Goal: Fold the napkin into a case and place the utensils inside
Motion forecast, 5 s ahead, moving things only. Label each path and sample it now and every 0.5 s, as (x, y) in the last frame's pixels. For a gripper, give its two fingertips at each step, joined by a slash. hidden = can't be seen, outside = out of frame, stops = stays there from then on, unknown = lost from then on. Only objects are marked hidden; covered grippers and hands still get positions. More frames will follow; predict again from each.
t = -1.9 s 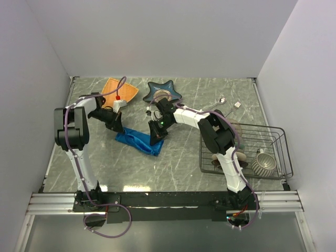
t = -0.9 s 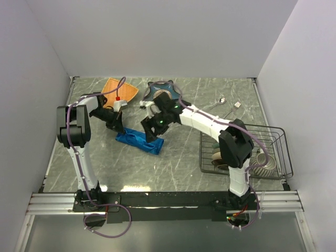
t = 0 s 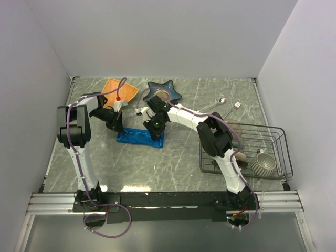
blue cloth napkin: (141, 138) (142, 149) (144, 155) (145, 156) (144, 154) (144, 156) (144, 155) (145, 155) (145, 155) (145, 155) (147, 157)
robot's left gripper: (125, 134)/(125, 134) (126, 142)/(126, 142) (128, 149)/(128, 149) (129, 149)/(129, 149) (127, 144)/(127, 144) (128, 146)/(128, 146) (128, 145)/(128, 145) (128, 144)/(128, 144) (129, 144)/(129, 144) (129, 143)/(129, 143) (127, 140)/(128, 141)
robot's right gripper: (153, 140)/(153, 139) (155, 152)/(155, 152) (156, 161)/(159, 161) (142, 140)/(148, 138) (130, 140)/(136, 138) (127, 144)/(133, 141) (132, 147)/(137, 143) (131, 146)/(135, 142) (129, 147)/(132, 143) (131, 147)/(133, 145) (133, 149)/(133, 149)

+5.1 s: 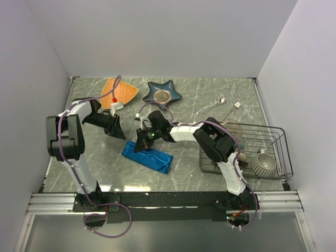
blue cloth napkin: (148, 157) (150, 160) (150, 161) (152, 162) (155, 162) stops
robot's left gripper: (125, 137)/(126, 138) (128, 140)/(128, 140) (132, 148)/(132, 148) (132, 150)/(132, 150) (132, 149)/(132, 149) (132, 146)/(132, 147) (135, 146)/(136, 148) (135, 150)/(136, 151) (135, 147)/(136, 148) (137, 150)/(138, 151) (138, 149)/(139, 151)
robot's right gripper: (134, 151)/(134, 151) (137, 155)/(137, 155) (136, 156)/(136, 156) (137, 158)/(137, 158) (138, 162)/(138, 162) (139, 164)/(139, 164) (139, 164)/(139, 164) (138, 160)/(138, 160) stops

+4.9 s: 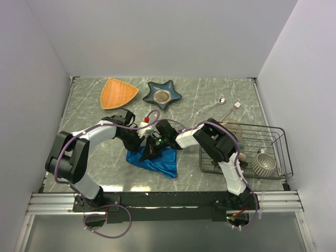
robot's right gripper: (140, 161)/(140, 161) (141, 162)/(141, 162) (141, 162)/(141, 162) (141, 162)/(141, 162) (142, 162)/(142, 162) (142, 162)/(142, 162) (142, 161)/(142, 161) (142, 158)/(142, 158) (142, 156)/(142, 156) (141, 153)/(141, 153) (141, 150)/(144, 152)

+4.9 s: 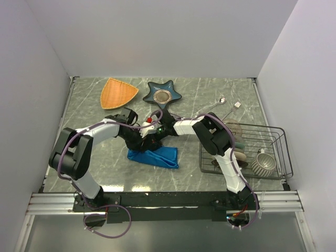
blue cloth napkin: (154, 156) (155, 157) (155, 157) (155, 157) (155, 157) (155, 157) (155, 157) (152, 154) (151, 152) stops
robot's right gripper: (141, 151)/(142, 152) (147, 147)/(153, 150) (155, 153)/(161, 155) (152, 153)/(158, 151) (151, 154)/(156, 151) (154, 158)/(159, 154) (158, 161)/(158, 161) (157, 157)/(157, 157) (158, 155)/(158, 155) (153, 148)/(153, 148) (154, 153)/(154, 153)

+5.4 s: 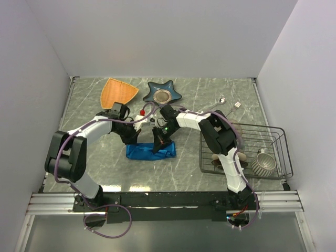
robot's left gripper: (137, 144)/(137, 144) (136, 146)/(136, 146) (136, 148)/(136, 148) (136, 148)/(136, 148) (136, 148)/(136, 148) (136, 148)/(136, 148) (135, 146)/(135, 146) (133, 141)/(135, 144) (140, 140)/(140, 142) (142, 148)/(142, 148) (140, 143)/(140, 145)
robot's right gripper: (154, 153)/(154, 153) (153, 151)/(153, 151) (153, 151)/(153, 151) (158, 141)/(164, 143) (164, 149)/(171, 149) (164, 144)/(164, 144) stops

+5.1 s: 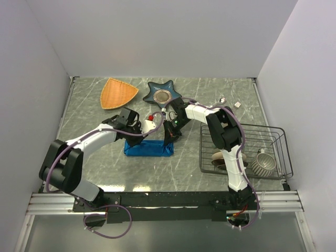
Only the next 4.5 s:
robot's right gripper: (165, 146)/(165, 146) (165, 146)/(165, 146) (167, 139)/(172, 139) (159, 129)/(167, 127) (149, 139)/(155, 134) (148, 140)/(151, 139) (147, 143)/(151, 143) (149, 145)/(151, 145) (148, 146)/(151, 147) (151, 147)/(151, 147)

